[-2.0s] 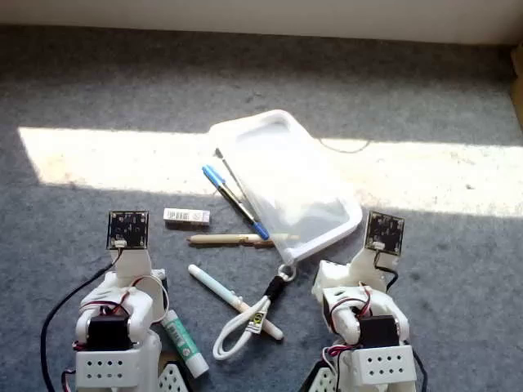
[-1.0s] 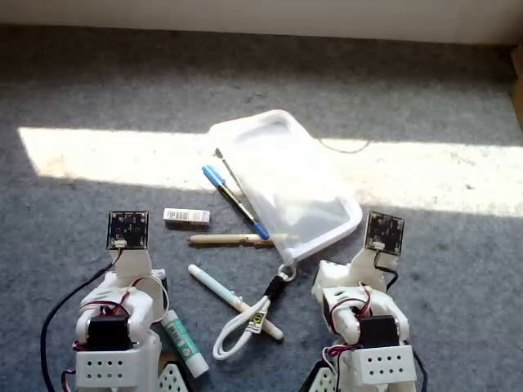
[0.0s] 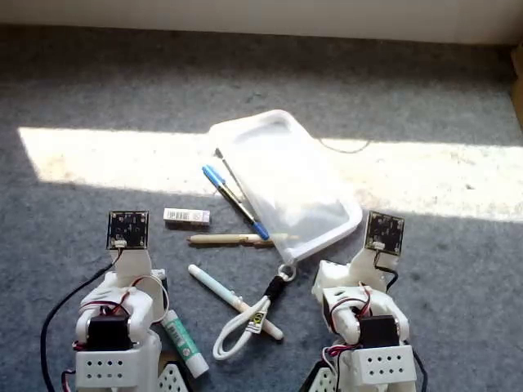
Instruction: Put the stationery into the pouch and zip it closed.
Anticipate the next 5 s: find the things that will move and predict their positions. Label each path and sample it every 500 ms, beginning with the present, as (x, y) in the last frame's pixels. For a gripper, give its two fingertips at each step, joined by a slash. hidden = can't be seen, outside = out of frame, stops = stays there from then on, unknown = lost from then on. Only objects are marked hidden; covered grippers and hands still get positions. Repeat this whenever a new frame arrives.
right gripper: (332, 273)/(340, 274) (330, 273)/(339, 274) (347, 268)/(355, 270) (349, 244)/(359, 246) (308, 251)/(329, 251) (277, 273)/(304, 273) (267, 282)/(296, 283) (265, 283)/(294, 286) (267, 283)/(291, 286) (269, 284)/(288, 286) (271, 284)/(286, 285)

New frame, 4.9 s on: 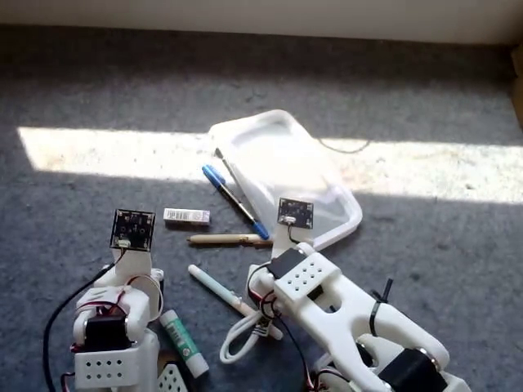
translucent white zipper pouch: (285, 183) (285, 183) (285, 183) (283, 181) (279, 177) (274, 172) (274, 168) (273, 169) (269, 172) (267, 162) (267, 164)
left gripper: (145, 274)/(153, 274) (145, 274)/(153, 274) (145, 274)/(153, 274) (145, 274)/(153, 274) (143, 268)/(160, 269) (143, 244)/(196, 247) (172, 229)/(233, 244) (192, 221)/(248, 242) (203, 217)/(251, 242) (206, 215)/(246, 234) (204, 214)/(248, 238)
right gripper: (270, 284)/(286, 286) (272, 283)/(286, 284) (271, 280)/(285, 281) (272, 272)/(286, 271) (270, 257)/(284, 254) (271, 240)/(284, 236) (266, 234)/(280, 228) (262, 236)/(276, 230) (254, 243)/(268, 236) stops

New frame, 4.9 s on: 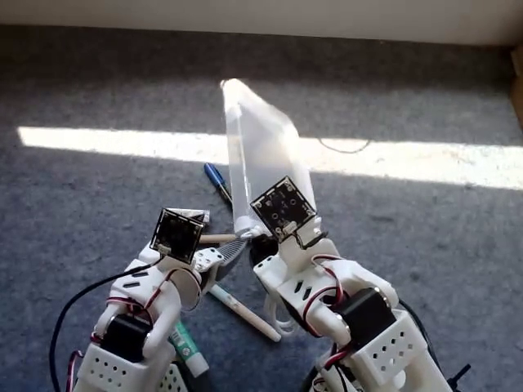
translucent white zipper pouch: (267, 162) (266, 171) (262, 171) (263, 170) (265, 172) (267, 174) (267, 175) (266, 176) (271, 182) (266, 180) (263, 177)
left gripper: (204, 214)/(248, 238) (204, 214)/(248, 240) (191, 213)/(239, 232) (188, 212)/(239, 231) (192, 216)/(241, 236) (196, 220)/(243, 241) (201, 222)/(241, 241) (205, 221)/(228, 232) (203, 220)/(210, 225) (200, 216)/(208, 221) (197, 215)/(204, 219)
right gripper: (252, 243)/(266, 236) (252, 246)/(266, 239) (255, 252)/(269, 245) (255, 252)/(269, 245) (254, 252)/(268, 245) (254, 253)/(268, 246) (253, 257)/(267, 249) (253, 263)/(267, 256) (266, 256)/(279, 249) (289, 243)/(303, 237) (314, 233)/(329, 227)

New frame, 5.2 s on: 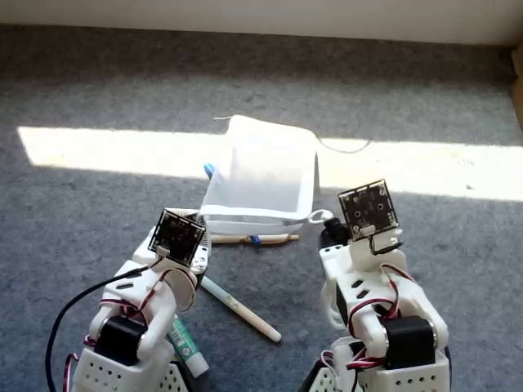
translucent white zipper pouch: (261, 176) (266, 179) (268, 182) (266, 181) (265, 180) (262, 180) (249, 188) (225, 191) (200, 188) (165, 183) (124, 185)
left gripper: (195, 214)/(203, 218) (194, 216)/(217, 222) (192, 215)/(239, 231) (189, 207)/(228, 221) (184, 199)/(218, 217) (188, 198)/(213, 214) (186, 200)/(193, 208) (163, 192)/(170, 201) (134, 187)/(143, 193) (95, 182)/(105, 186) (55, 191)/(64, 194)
right gripper: (324, 229)/(339, 224) (328, 227)/(343, 222) (318, 231)/(334, 225) (316, 232)/(332, 226) (317, 234)/(333, 228) (317, 234)/(333, 228) (321, 234)/(347, 223) (323, 232)/(362, 220) (322, 230)/(362, 218) (320, 229)/(358, 217) (308, 229)/(342, 215)

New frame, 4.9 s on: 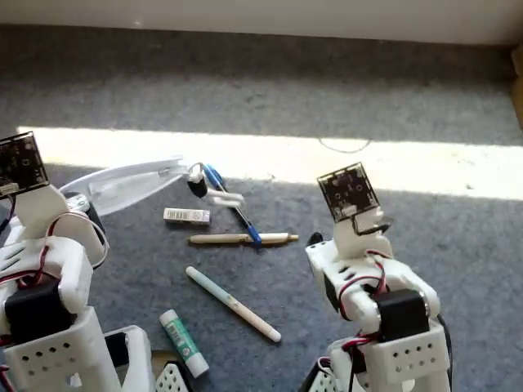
translucent white zipper pouch: (127, 185) (112, 185) (111, 184) (111, 184) (111, 184) (123, 181) (144, 176) (168, 176) stops
blue and black marker: (232, 204) (232, 204) hidden hidden (232, 207) (252, 204) (285, 198) (320, 225) (320, 235) (317, 235) (315, 235)
left gripper: (57, 190)/(67, 194) (44, 194)/(54, 197) (44, 194)/(54, 197) (44, 194)/(54, 197) (44, 194)/(54, 197) (56, 189)/(66, 191) (77, 179)/(87, 180) (102, 168)/(112, 171) stops
right gripper: (316, 233)/(351, 219) (275, 214)/(306, 202) (229, 202)/(257, 186) (208, 197)/(233, 180) (212, 192)/(227, 182) (237, 186)/(246, 181) (272, 181)/(281, 177) (308, 205)/(317, 202) (308, 216)/(319, 212) (305, 216)/(316, 212) (303, 216)/(313, 212)

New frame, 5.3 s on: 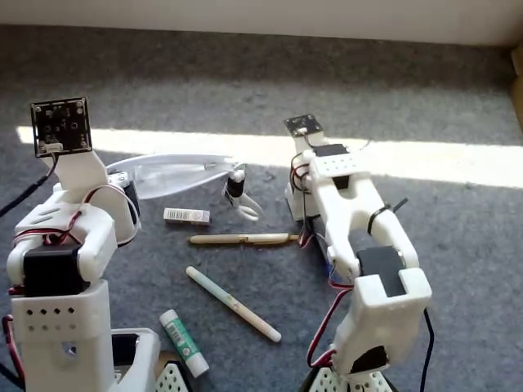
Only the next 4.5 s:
blue and black marker: (317, 236) (326, 225) (321, 205) (294, 178) (249, 137) (217, 138) (189, 150) (181, 163) (188, 175) (161, 178)
right gripper: (305, 216)/(315, 212) (312, 201)/(322, 198) (320, 170)/(330, 171) (289, 146)/(306, 147) (242, 110)/(262, 109) (208, 118)/(227, 114) (178, 138)/(195, 130) (168, 155)/(185, 143) (172, 171)/(190, 154) (185, 176)/(208, 156)

